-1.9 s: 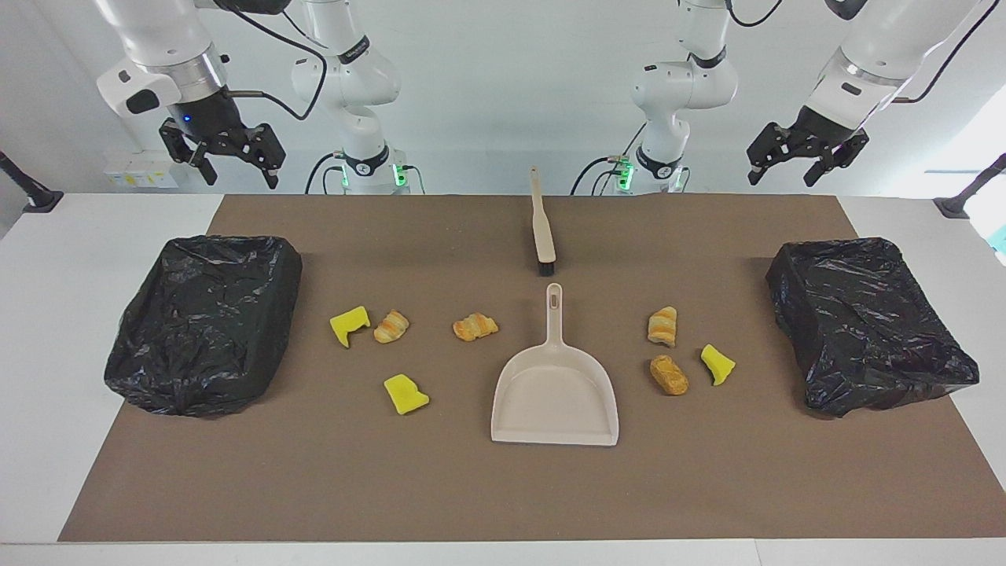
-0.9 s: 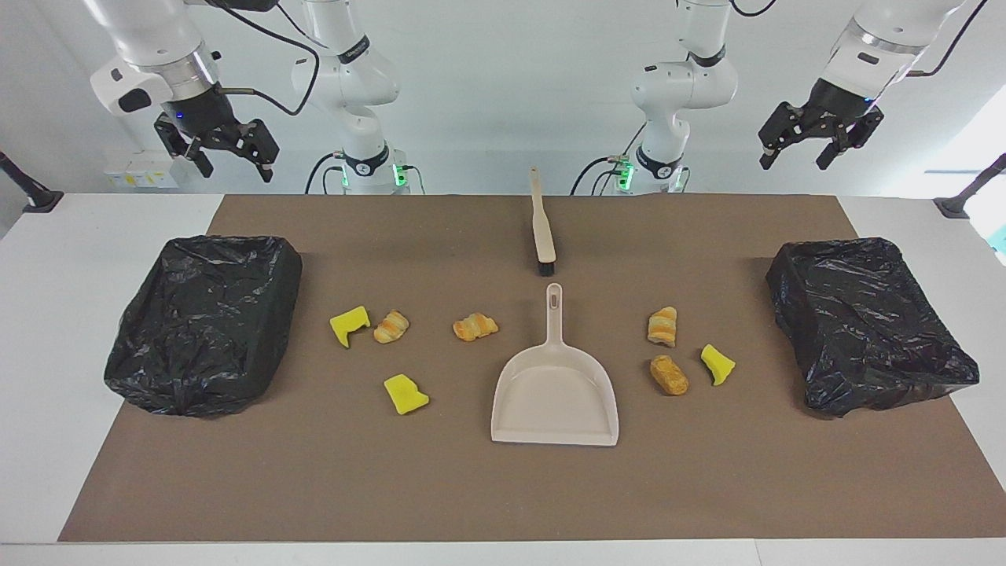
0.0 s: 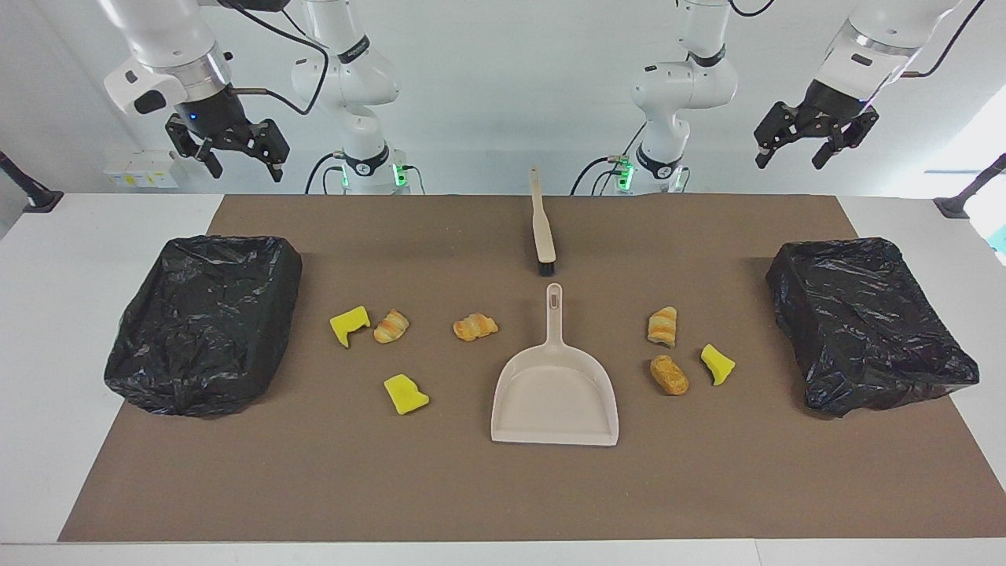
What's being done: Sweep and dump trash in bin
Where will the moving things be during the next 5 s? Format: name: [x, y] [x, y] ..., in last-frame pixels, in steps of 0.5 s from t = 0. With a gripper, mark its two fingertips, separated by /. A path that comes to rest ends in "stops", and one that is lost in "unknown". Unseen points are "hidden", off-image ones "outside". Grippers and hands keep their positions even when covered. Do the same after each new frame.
robot's left gripper: [763, 164]/[816, 164] [739, 173]/[790, 174] [634, 201]/[681, 199] [563, 200]/[604, 197] [532, 205]/[569, 204] [525, 202]/[562, 201] [528, 201]/[555, 201] [537, 202]/[547, 202] [538, 201]/[548, 201] stops
robot's right gripper: [220, 174]/[276, 178] [254, 185]/[309, 185] [301, 217]/[355, 212] [367, 257]/[417, 252] [446, 281]/[492, 279] [506, 289]/[550, 288] [512, 296]/[556, 294] [527, 301]/[570, 298] [533, 309]/[575, 305] [539, 316]/[554, 314] [529, 313]/[544, 311]

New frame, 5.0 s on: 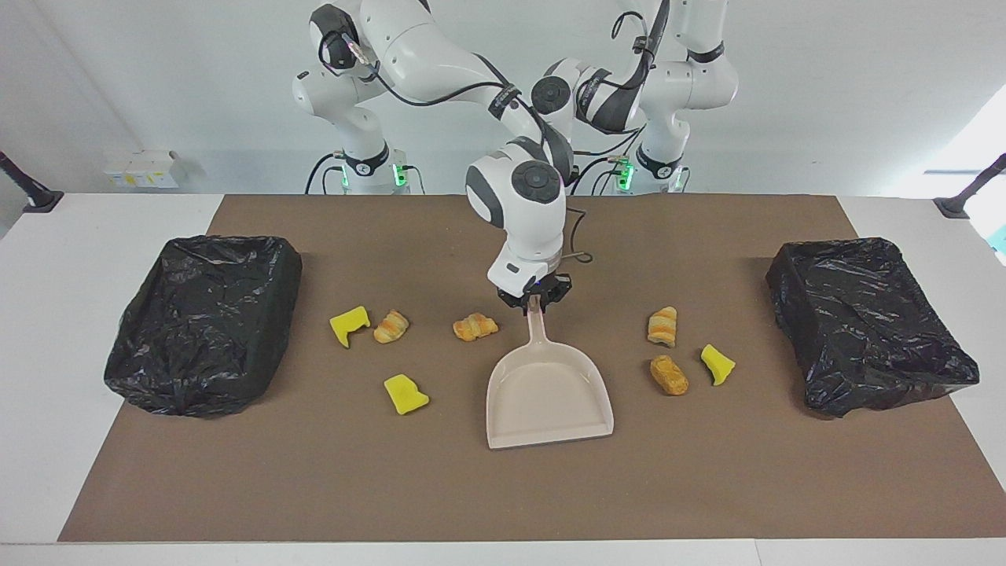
beige dustpan: [547, 387] [526, 378] [524, 346] [534, 309] [533, 316] [521, 318] stops
beige hand brush with black bristles: hidden [582, 222] [653, 247] [749, 290] [741, 333] [715, 332] [659, 317] [591, 300] [572, 285] [628, 274] [613, 272]
yellow sponge piece: [717, 363] [717, 363] [717, 363] [717, 363] [717, 363] [709, 357] [648, 343] [575, 321] [533, 310] stops
striped croissant piece: [662, 325] [662, 325] [662, 325] [662, 325] [662, 325] [662, 325] [628, 314] [592, 295] [570, 296] [569, 297] [560, 297]
oval golden bread piece: [668, 374] [668, 374] [668, 374] [668, 374] [668, 374] [668, 374] [650, 379] [641, 382] stops
robot's left gripper: [543, 194]/[552, 194] [563, 188]/[573, 187] [645, 204]/[655, 202] [729, 256]/[741, 253] [721, 303]/[733, 300] [698, 302]/[708, 300] [647, 291]/[657, 290] [580, 270]/[590, 271] [553, 252]/[563, 252] [619, 239]/[629, 237] [577, 234]/[587, 233]
robot's right gripper: [526, 313]/[541, 311] [486, 303]/[502, 298] [453, 287]/[465, 276] [460, 273]/[468, 260] [465, 289]/[470, 277] [449, 301]/[452, 288] stops

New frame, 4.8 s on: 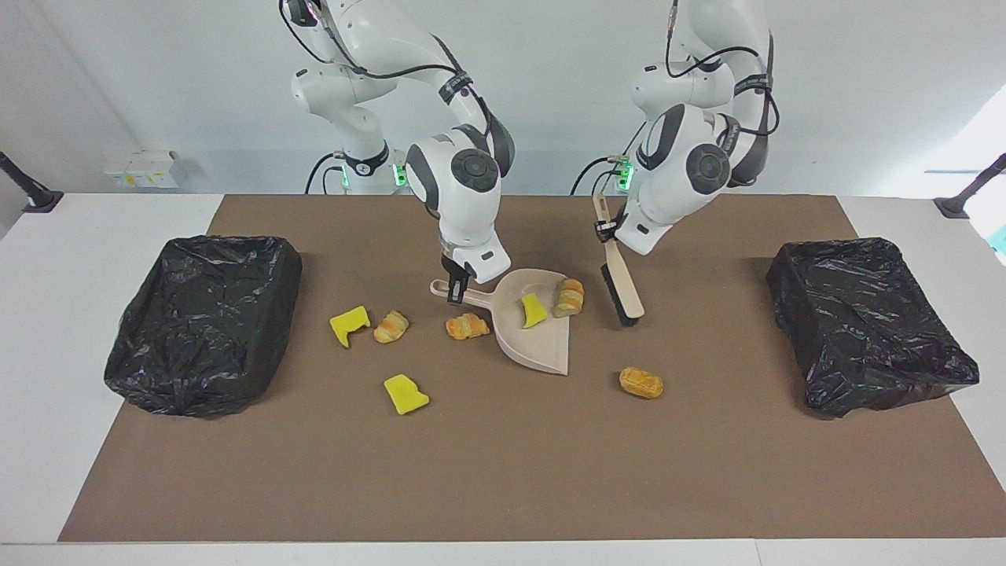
beige dustpan: [525, 318] [525, 318] [525, 318] [525, 318] [525, 318] [525, 318] [525, 318] [524, 318] [508, 318] [459, 301] [381, 276]
beige hand brush with black bristles: [618, 270] [608, 274] [628, 294] [697, 348] [658, 360] [607, 325] [576, 302] [593, 288] [630, 266] [582, 255] [529, 253]
yellow sponge piece: [533, 310] [523, 310] [516, 310] [516, 310] [516, 310] [516, 310] [515, 309] [508, 305] [494, 304] [445, 288] [367, 266]
striped croissant piece: [569, 297] [550, 296] [536, 296] [536, 296] [536, 296] [536, 295] [536, 294] [533, 294] [519, 293] [474, 276] [398, 254]
oval golden bread piece: [640, 382] [640, 382] [640, 382] [639, 382] [625, 378] [574, 359] [532, 333] [518, 326] [505, 328] [460, 314] [417, 312]
robot's left gripper: [601, 240]/[611, 238] [555, 228]/[565, 228] [620, 256]/[632, 255] [692, 319]/[704, 319] [648, 330]/[660, 332] [606, 284]/[617, 286] [581, 263]/[591, 268] [603, 251]/[614, 254] [617, 228]/[628, 227] [567, 223]/[577, 223] [517, 227]/[527, 227]
robot's right gripper: [455, 304]/[458, 292] [455, 304]/[457, 292] [455, 304]/[457, 292] [455, 304]/[457, 292] [455, 304]/[457, 292] [455, 304]/[457, 292] [454, 304]/[457, 291] [453, 305]/[456, 292] [437, 300]/[440, 287] [380, 285]/[384, 271] [292, 267]/[295, 252]

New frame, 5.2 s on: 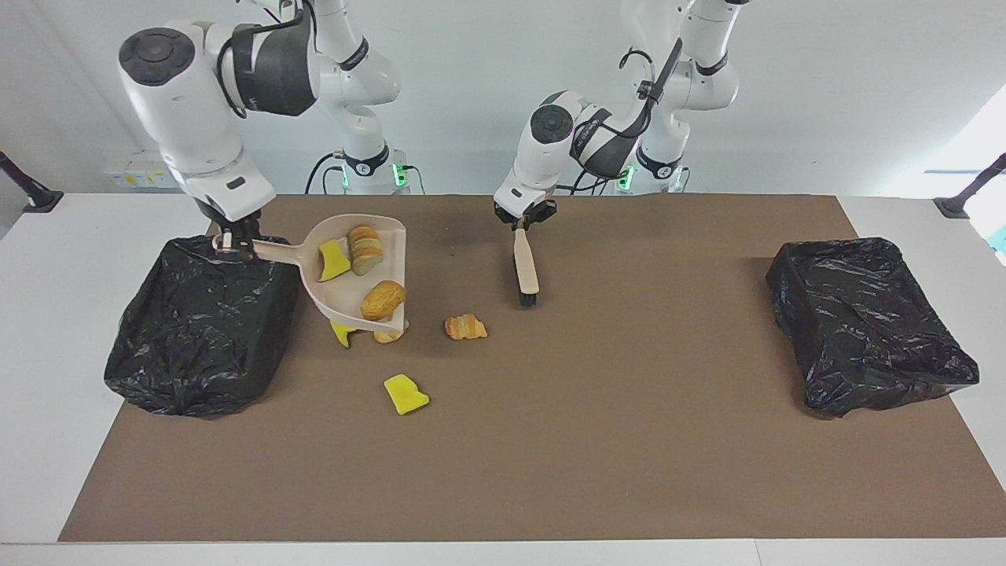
beige dustpan: [346, 269] [256, 269] [171, 283] [145, 275] [128, 260] [159, 259] [211, 288] [265, 324] [352, 353] [450, 382] [505, 400]
yellow sponge piece: [333, 259] [241, 261] [165, 273] [165, 274] [182, 290] hidden hidden hidden [190, 294] stops
striped croissant piece: [365, 248] [279, 252] [207, 267] [209, 269] [247, 268] [266, 267] stops
oval golden bread piece: [382, 300] [285, 302] [209, 319] [223, 348] [223, 349] [223, 349] hidden hidden [223, 349] stops
robot's left gripper: [513, 229]/[523, 229] [512, 231]/[523, 230] [511, 236]/[549, 233] [572, 270]/[612, 264] [658, 269]/[700, 268] [720, 254]/[766, 257] [746, 203]/[797, 205] [751, 191]/[803, 193] [757, 198]/[810, 200] stops
robot's right gripper: [256, 262]/[259, 247] [147, 255]/[154, 241] [54, 250]/[64, 236] [39, 240]/[46, 224] [32, 216]/[41, 199] [46, 205]/[56, 190] [122, 229]/[138, 217] [207, 245]/[227, 238] [331, 273]/[349, 269] [437, 303]/[454, 302] [504, 322]/[520, 322]

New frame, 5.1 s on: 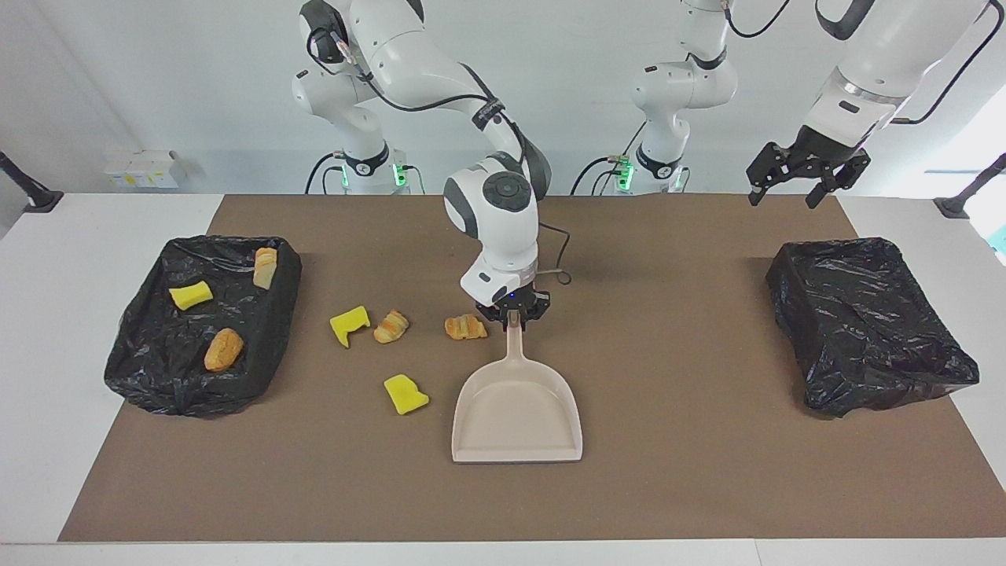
beige dustpan: [516, 404] [516, 406] [516, 406] [516, 406] [516, 406] [516, 406] [516, 406] [518, 411] [543, 408] [573, 373] [601, 339]
beige hand brush with black bristles: hidden hidden [522, 258] [522, 258] [522, 258] [521, 256] [514, 251] [479, 249] [422, 261] [378, 278] [339, 295]
robot's left gripper: [756, 201]/[809, 203] [748, 216]/[802, 219] [719, 277]/[773, 282] [613, 324]/[663, 329] [530, 324]/[576, 333] [501, 331]/[544, 338] [499, 334]/[542, 340] [515, 339]/[530, 341] [560, 334]/[575, 339] [626, 313]/[641, 319] [651, 283]/[662, 294]
robot's right gripper: [506, 329]/[521, 328] [492, 326]/[536, 325] [485, 288]/[530, 287] [501, 247]/[542, 245] [501, 225]/[537, 225] [506, 227]/[527, 226] [508, 226]/[518, 226] [481, 214]/[492, 216] [429, 220]/[440, 224] [352, 242]/[363, 247] [344, 255]/[355, 257]

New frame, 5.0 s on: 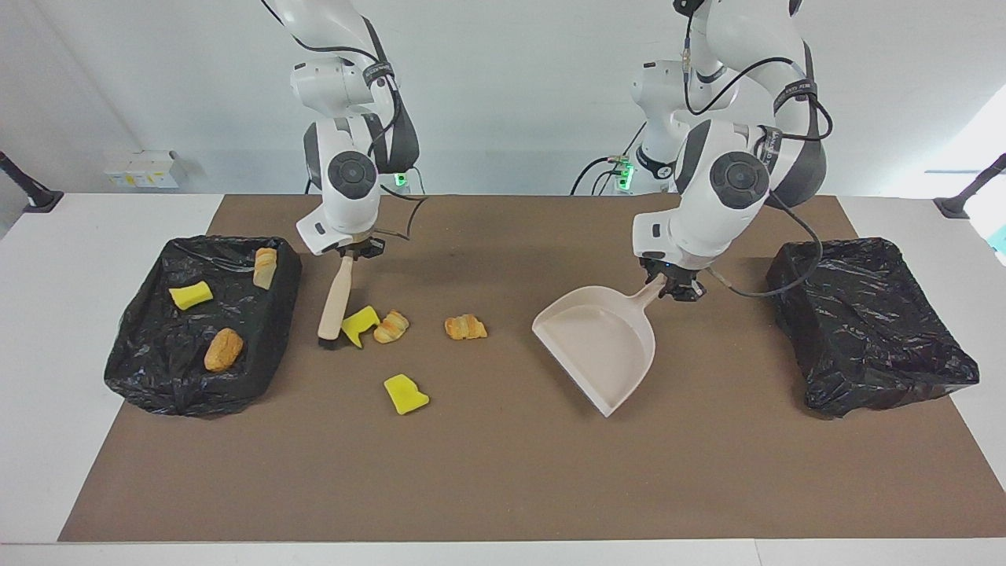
beige dustpan: [602, 340] [574, 326] [561, 316] [558, 311] [558, 311] [558, 314] [560, 321] [560, 325] [562, 329] stops
beige hand brush with black bristles: [336, 294] [386, 306] [431, 302] [490, 296] [527, 290] [467, 302] [389, 339] [379, 372] [453, 352] [506, 323] [525, 307]
striped croissant piece: [465, 327] [465, 327] [482, 332] [527, 332] [555, 348] [558, 353] [562, 362] [564, 366] [567, 369] [572, 372] [575, 373]
small bread roll piece: [391, 325] [424, 318] [468, 307] [519, 297] [552, 288] [552, 292] [552, 299] [552, 303] [552, 307] stops
yellow sponge piece: [360, 324] [407, 319] [452, 311] [511, 311] [555, 313] [557, 317] [558, 325] [559, 328] [561, 332] [567, 332] [572, 330]
yellow sponge piece: [406, 395] [406, 395] [406, 395] [406, 395] [406, 395] [406, 395] [406, 395] [418, 391] [479, 367] [528, 345] [547, 340]
robot's left gripper: [652, 284]/[663, 295] [627, 278]/[636, 289] [613, 272]/[621, 283] [609, 267]/[617, 278] [608, 266]/[617, 277] [607, 267]/[616, 277] [606, 272]/[616, 282] stops
robot's right gripper: [343, 254]/[354, 257] [381, 270]/[392, 270] [425, 266]/[435, 266] [480, 262]/[490, 261] [519, 256]/[529, 253] [462, 262]/[473, 260] [364, 297]/[376, 297] [364, 334]/[376, 333] [431, 318]/[441, 314] [473, 294]/[482, 288] [507, 257]/[515, 250]

